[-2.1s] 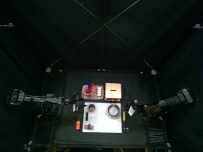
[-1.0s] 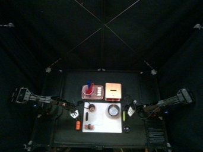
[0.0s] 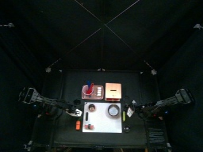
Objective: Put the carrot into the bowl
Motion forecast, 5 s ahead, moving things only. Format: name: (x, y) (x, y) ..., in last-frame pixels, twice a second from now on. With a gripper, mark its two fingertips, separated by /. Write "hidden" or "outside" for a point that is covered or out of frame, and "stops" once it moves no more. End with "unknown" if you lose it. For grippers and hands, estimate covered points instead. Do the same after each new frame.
orange toy carrot: (78, 123) (76, 123) (79, 120) (83, 116) (99, 105) (111, 109) (114, 109) (116, 109) (116, 111) stops
robot's left gripper: (77, 116)/(82, 118) (77, 117)/(83, 119) (78, 118)/(80, 119) (85, 110)/(88, 112) (102, 101)/(104, 103) (117, 102)/(118, 105) (117, 101)/(120, 106) (116, 99)/(119, 105) (106, 104)/(108, 110) (94, 105)/(98, 111) (90, 104)/(96, 108)
robot's right gripper: (121, 110)/(123, 107) (121, 111)/(123, 107) (122, 111)/(123, 107) (122, 111)/(123, 107) (122, 111)/(123, 107) (124, 111)/(126, 108) stops

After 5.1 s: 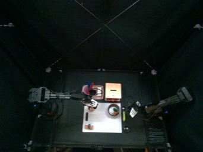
toy sushi roll: (92, 108) (92, 108) (92, 108) (91, 108) (91, 108) (94, 107) (104, 108) (112, 110) stops
robot's left gripper: (91, 105)/(97, 108) (91, 107)/(97, 108) (90, 105)/(96, 107) (90, 105)/(96, 107) (90, 105)/(96, 107) (94, 104)/(99, 106) (106, 105)/(111, 108) (110, 105)/(114, 110) (110, 106)/(115, 111) (108, 100)/(112, 105) (99, 93)/(104, 99)

